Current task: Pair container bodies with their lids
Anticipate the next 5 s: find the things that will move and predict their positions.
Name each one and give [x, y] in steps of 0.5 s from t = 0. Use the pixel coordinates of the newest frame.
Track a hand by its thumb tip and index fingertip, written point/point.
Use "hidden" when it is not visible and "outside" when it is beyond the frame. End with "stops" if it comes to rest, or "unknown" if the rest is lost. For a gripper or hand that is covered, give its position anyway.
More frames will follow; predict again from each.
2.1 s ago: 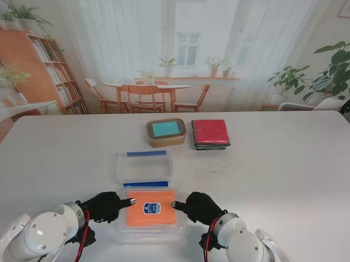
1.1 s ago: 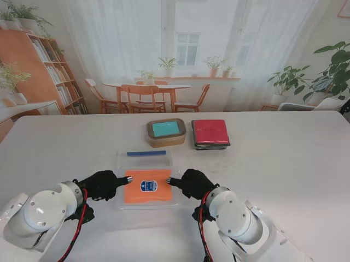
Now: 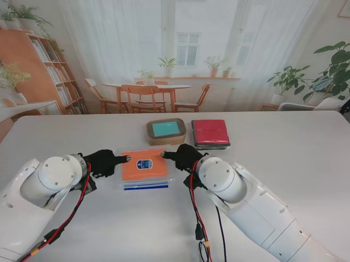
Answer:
robot's left hand: [120, 169] [120, 163] [121, 164] [122, 164] [123, 163] [124, 164] [124, 164] [124, 162] [124, 167] [123, 169] [121, 169]

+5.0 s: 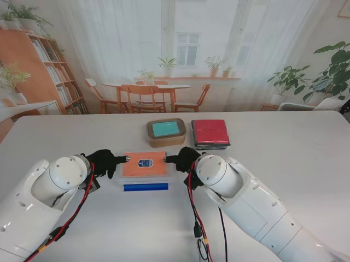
clear lid with orange label: [145, 164] [145, 163] [144, 163] [144, 163] [144, 163] [144, 164] [143, 166] [145, 171] [146, 176] [150, 180] [153, 182]
clear container with blue clips: [145, 171] [145, 171] [144, 171] [144, 171] [144, 171] [144, 171] [144, 173] [146, 178] [147, 182] [150, 186] [153, 188]
left hand: [130, 159]/[115, 161] [125, 157]/[113, 166] [122, 157]/[110, 161] [121, 159]/[110, 155] [129, 171]/[124, 147] [134, 187]/[136, 158] [138, 184]/[141, 156] [144, 181]/[147, 155] [152, 178]/[155, 155] [161, 179]/[164, 156] [168, 180]/[172, 158]
right hand: [164, 159]/[177, 161] [170, 159]/[182, 165] [171, 157]/[180, 157] [171, 155]/[177, 149] [165, 155]/[165, 145] [163, 156]/[160, 147] [164, 160]/[163, 155] [165, 170]/[165, 165] [164, 182]/[164, 177] [163, 192]/[164, 186] [164, 198]/[165, 192]

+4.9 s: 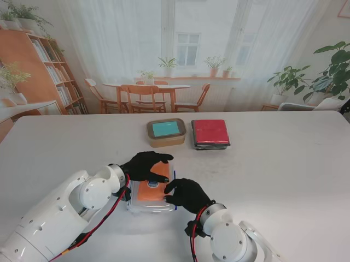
clear lid with orange label: [153, 182] [152, 184] [151, 187] [151, 190] [151, 191] [151, 191] [151, 191] [151, 191] [154, 190] [155, 189] [157, 188]
clear container with blue clips: [153, 188] [153, 190] [152, 193] [152, 195] [153, 196] [153, 196] [153, 196] [153, 196] [155, 195] [156, 194] [158, 193]
left hand: [168, 180]/[173, 158] [164, 182]/[168, 160] [162, 180]/[166, 159] [161, 178]/[164, 158] [160, 175]/[164, 156] [150, 167]/[151, 145] [137, 179]/[129, 172] [139, 189]/[126, 194] [144, 189]/[129, 200] [147, 186]/[131, 197] [148, 186]/[133, 197]
right hand: [164, 199]/[165, 193] [163, 196]/[164, 190] [162, 194]/[164, 189] [162, 193]/[164, 188] [162, 193]/[164, 188] [168, 188]/[170, 182] [174, 183]/[183, 178] [176, 183]/[190, 181] [176, 187]/[190, 195] [175, 188]/[188, 201] [174, 184]/[185, 200]

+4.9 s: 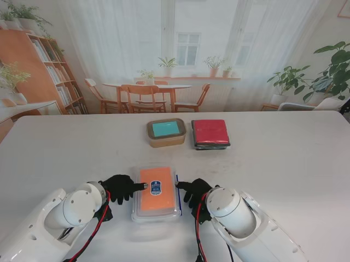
clear lid with orange label: [156, 188] [159, 186] [161, 185] [162, 185] [164, 185] stops
clear container with blue clips: [157, 194] [161, 191] [162, 191] [162, 191] [164, 191] [167, 190] [167, 190] [167, 191] stops
left hand: [148, 186]/[132, 196] [150, 186]/[136, 197] [152, 187]/[137, 197] [153, 186]/[138, 196] [153, 186]/[138, 195] [153, 184]/[138, 194] [155, 184]/[140, 194] [156, 183]/[141, 194] stops
right hand: [175, 184]/[185, 201] [170, 184]/[185, 198] [168, 186]/[186, 198] [170, 188]/[186, 197] [172, 187]/[188, 192] [176, 186]/[189, 185] [177, 187]/[189, 181] [177, 187]/[189, 179] stops

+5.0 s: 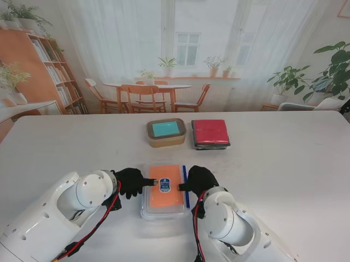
left hand: [157, 182]/[141, 193] [156, 181]/[141, 192] [155, 183]/[141, 193] [153, 186]/[140, 194] [146, 183]/[133, 191] [140, 182]/[123, 194] [145, 178]/[134, 191] [147, 173]/[141, 188] [149, 169]/[143, 187] [151, 170]/[144, 187] [154, 171]/[146, 188]
right hand: [178, 187]/[189, 177] [174, 183]/[188, 177] [174, 183]/[187, 177] [174, 180]/[184, 163] [168, 185]/[176, 160] [166, 185]/[175, 156] stops

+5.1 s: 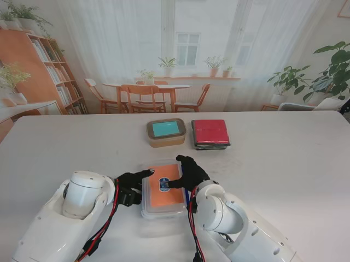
left hand: [154, 171]/[146, 188] [153, 172]/[146, 188] [153, 173]/[146, 188] [152, 174]/[145, 188] [152, 173]/[145, 188] [153, 172]/[145, 187] [153, 170]/[147, 188] [151, 170]/[147, 186] [149, 171]/[146, 186] stops

